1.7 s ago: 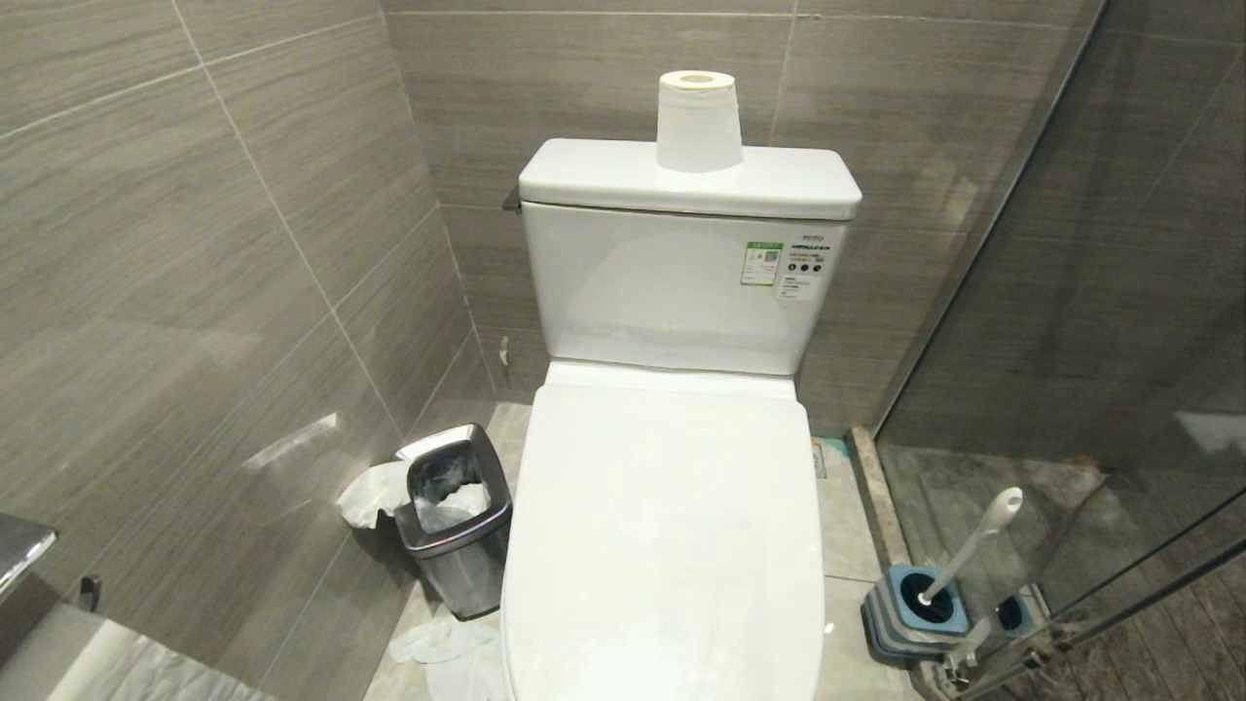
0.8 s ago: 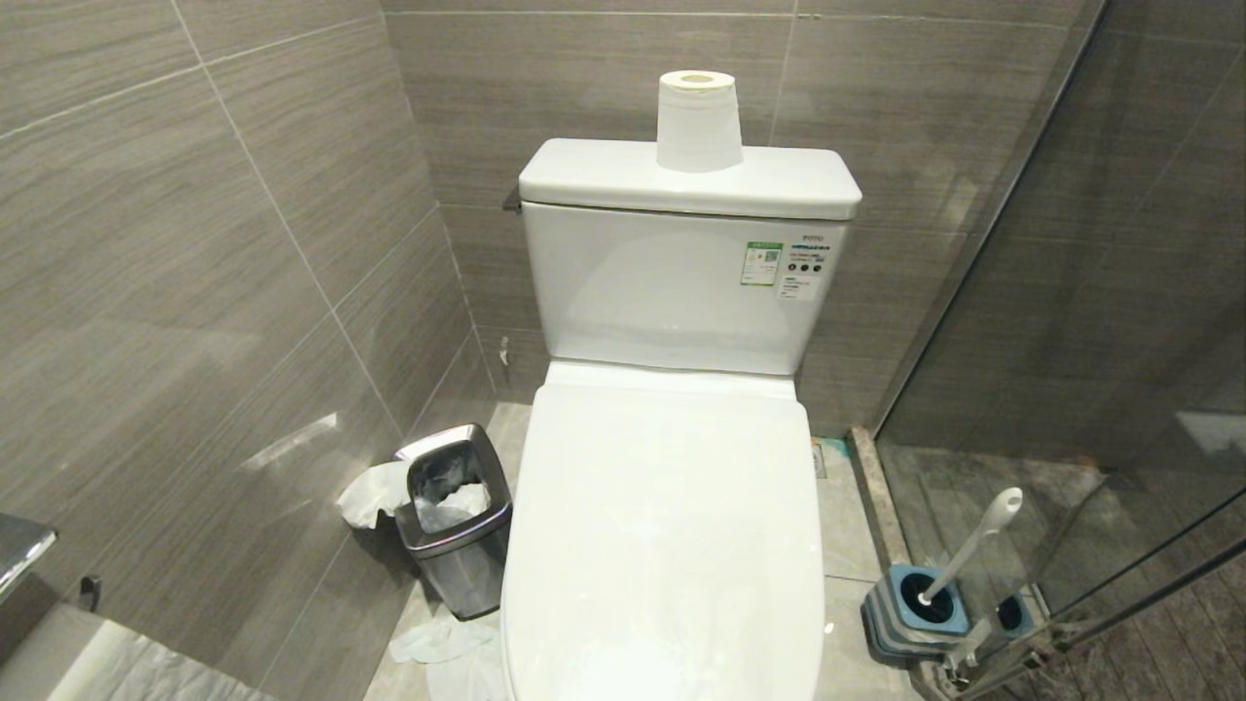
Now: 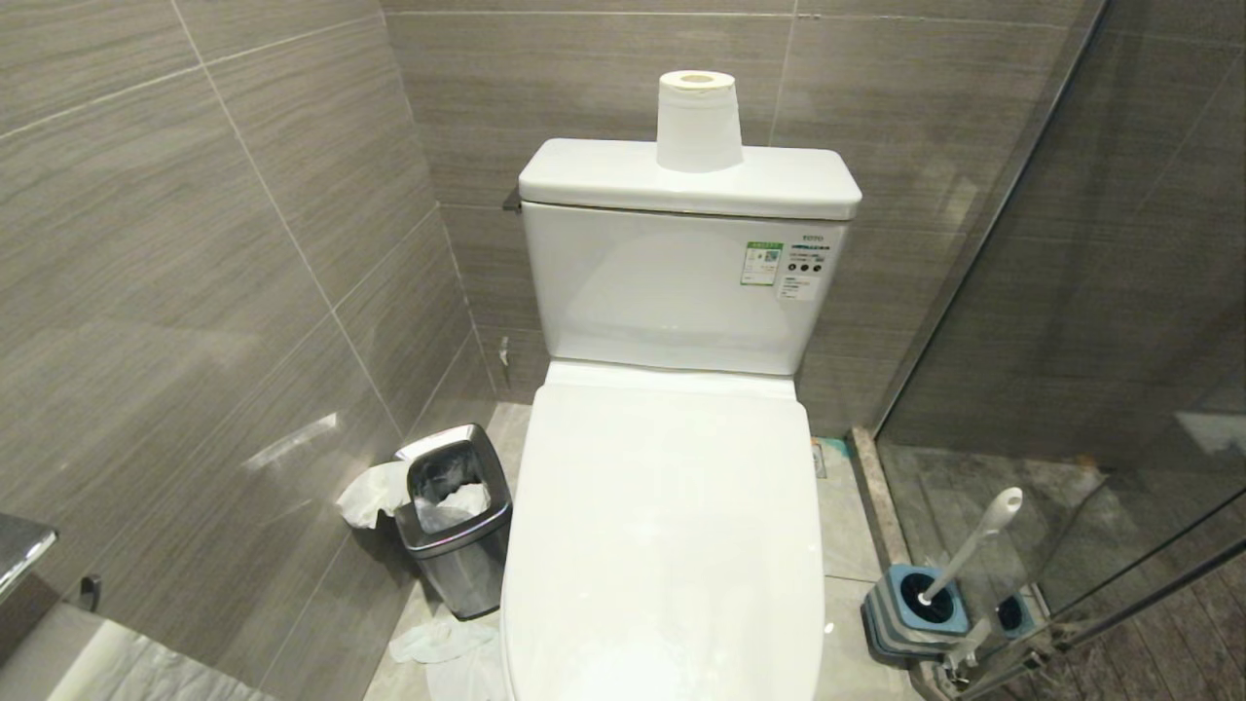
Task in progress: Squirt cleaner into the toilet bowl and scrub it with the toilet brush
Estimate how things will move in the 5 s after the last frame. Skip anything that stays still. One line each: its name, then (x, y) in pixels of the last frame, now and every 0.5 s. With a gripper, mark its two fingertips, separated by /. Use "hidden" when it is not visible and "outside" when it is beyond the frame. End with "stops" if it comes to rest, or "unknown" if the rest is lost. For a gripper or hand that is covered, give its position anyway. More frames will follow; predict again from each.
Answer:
robot's left gripper: outside outside outside outside outside outside outside outside (136, 333)/(140, 334) (295, 330)/(298, 330) (381, 408)/(383, 408)

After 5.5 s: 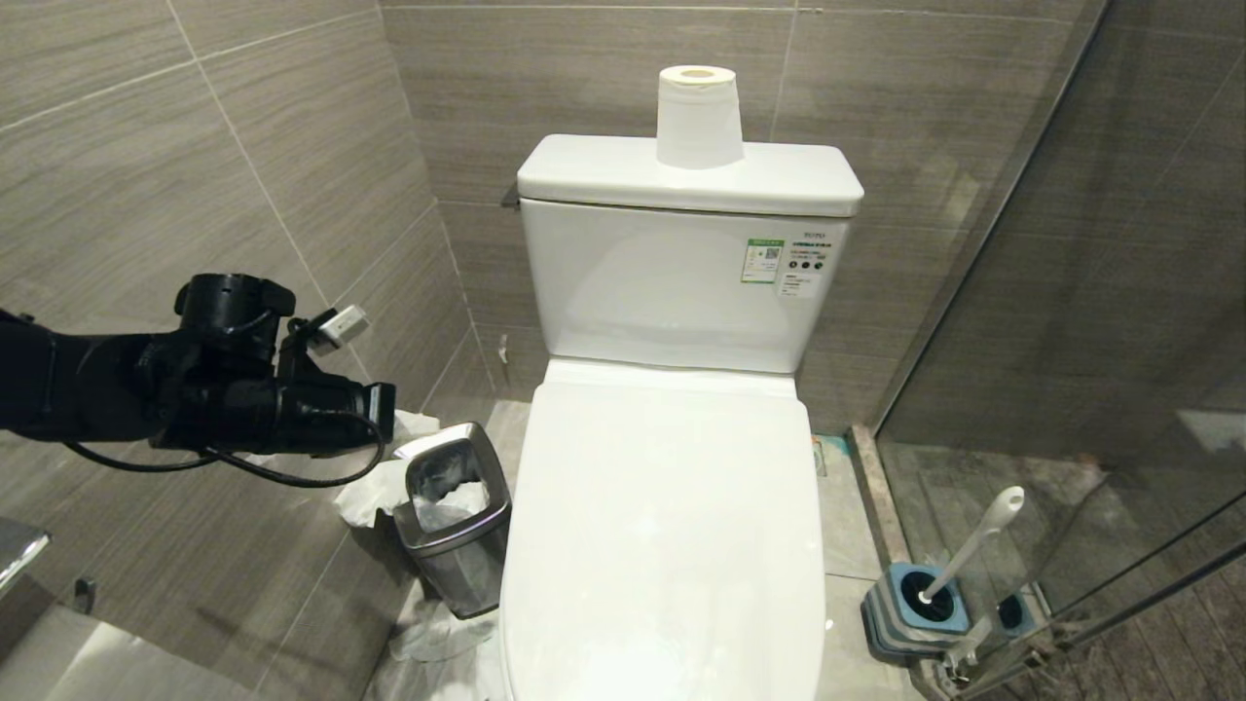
robot's left gripper: (431, 427)/(433, 427) (452, 432)/(453, 431) (455, 435)/(457, 435) (454, 438)/(455, 437) (445, 437)/(446, 436) (440, 435)/(442, 434) (436, 460)/(436, 459) (424, 486)/(424, 485) (426, 513)/(426, 512) (420, 531)/(423, 509) (411, 532)/(402, 497)

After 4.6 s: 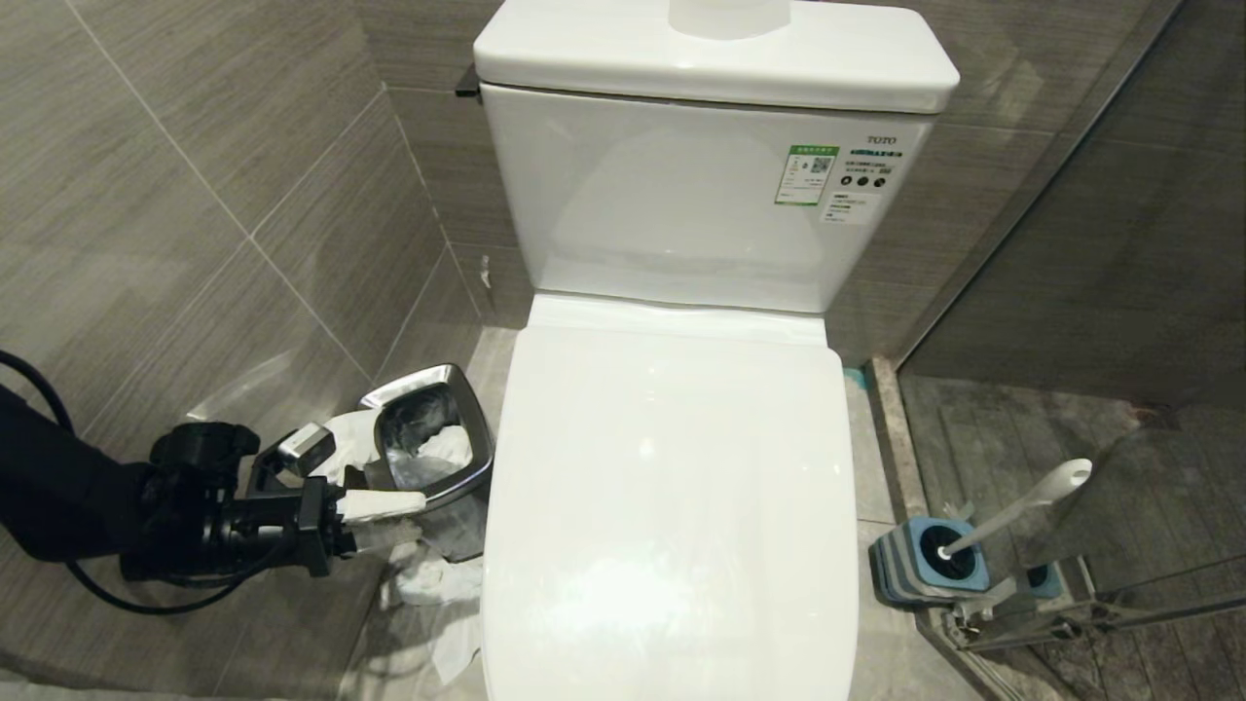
robot's left gripper: (417, 533)/(421, 507) (413, 534)/(402, 501) (435, 550)/(430, 525) (434, 570)/(431, 546) (429, 601)/(430, 583) (449, 640)/(463, 639) (456, 646)/(473, 646) (472, 660)/(484, 665) (476, 660)/(491, 668) (484, 669)/(501, 683) (491, 670)/(514, 690)

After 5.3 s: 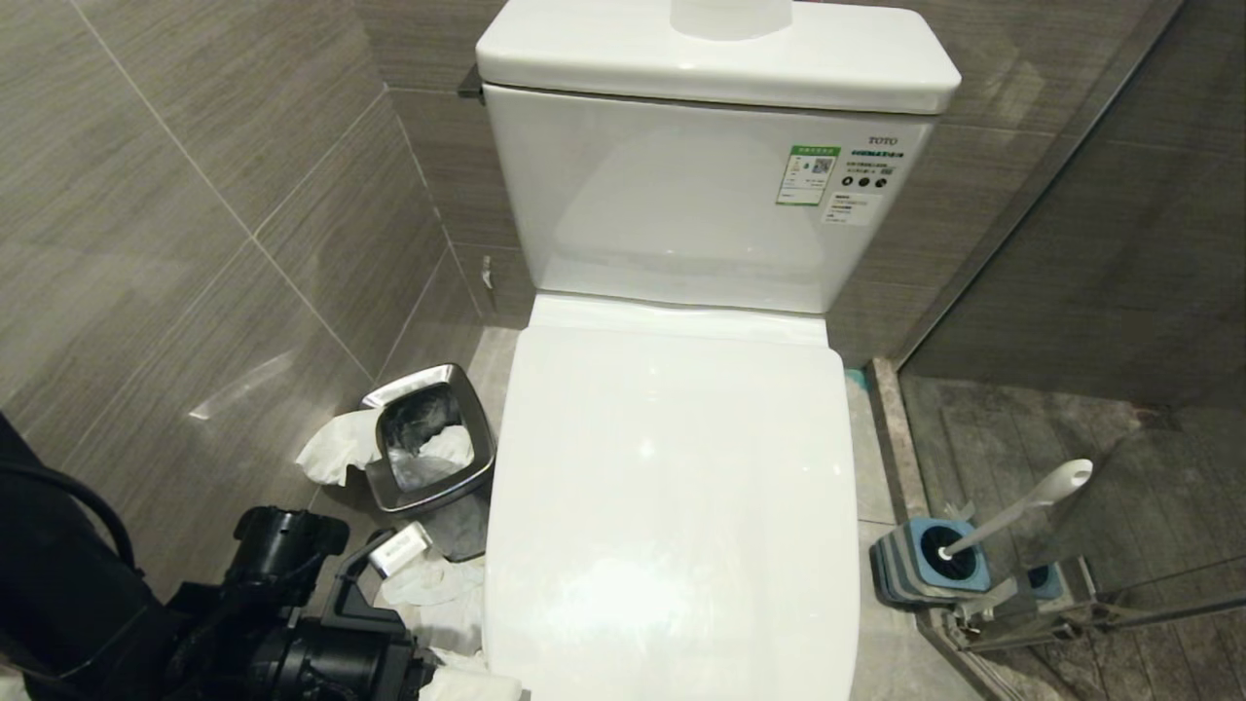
white toilet lid and seat: (672, 537) (675, 540) (678, 541) (681, 543) (685, 544) (689, 544) (695, 541) (700, 530) (706, 510) (715, 459) (725, 330)
robot's left gripper: (496, 667)/(522, 692) (510, 688)/outside (518, 686)/outside (515, 665)/(498, 699) (510, 660)/outside (506, 645)/outside (499, 583)/(433, 661) (495, 538)/(430, 601) (493, 476)/(422, 525) (484, 430)/(409, 470) (487, 340)/(421, 352)

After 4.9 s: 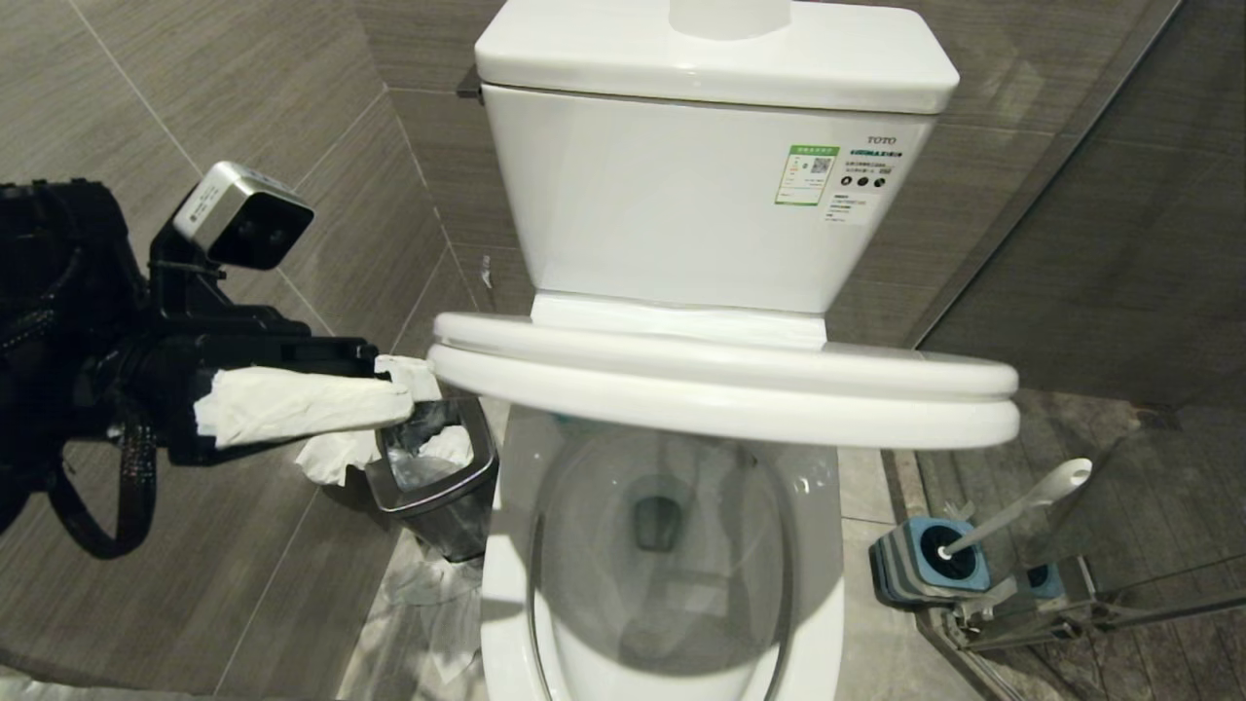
white toilet lid and seat: (722, 378) (731, 199) (726, 153) (715, 136) stops
robot's left gripper: (484, 369)/(414, 388) (490, 268)/(442, 265) (503, 213)/(499, 200) (512, 170)/(543, 152) (509, 151)/(554, 130) (497, 130)/(533, 79) (477, 120)/outside (415, 145)/(440, 39) (368, 109)/(437, 65) (349, 150)/(446, 138) (298, 103)/(385, 99)

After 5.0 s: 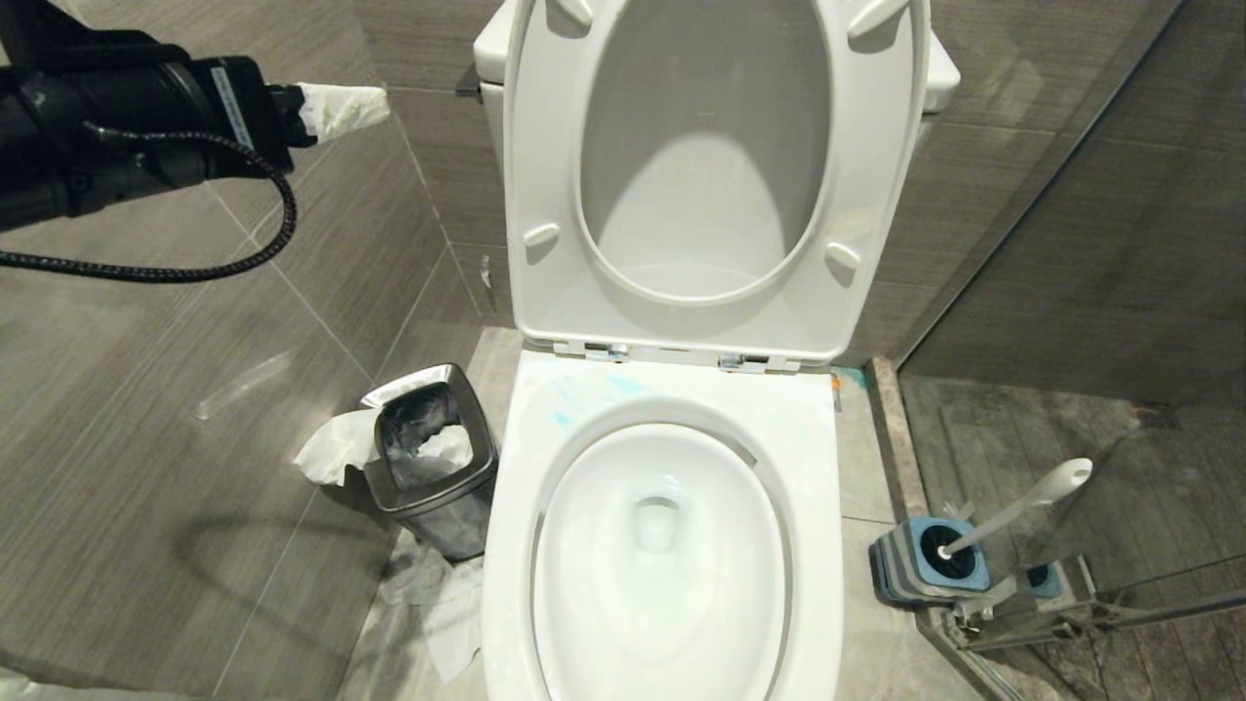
robot's left gripper: (298, 103)/(385, 99) (267, 35)/(270, 34) outside outside outside outside outside outside outside outside outside

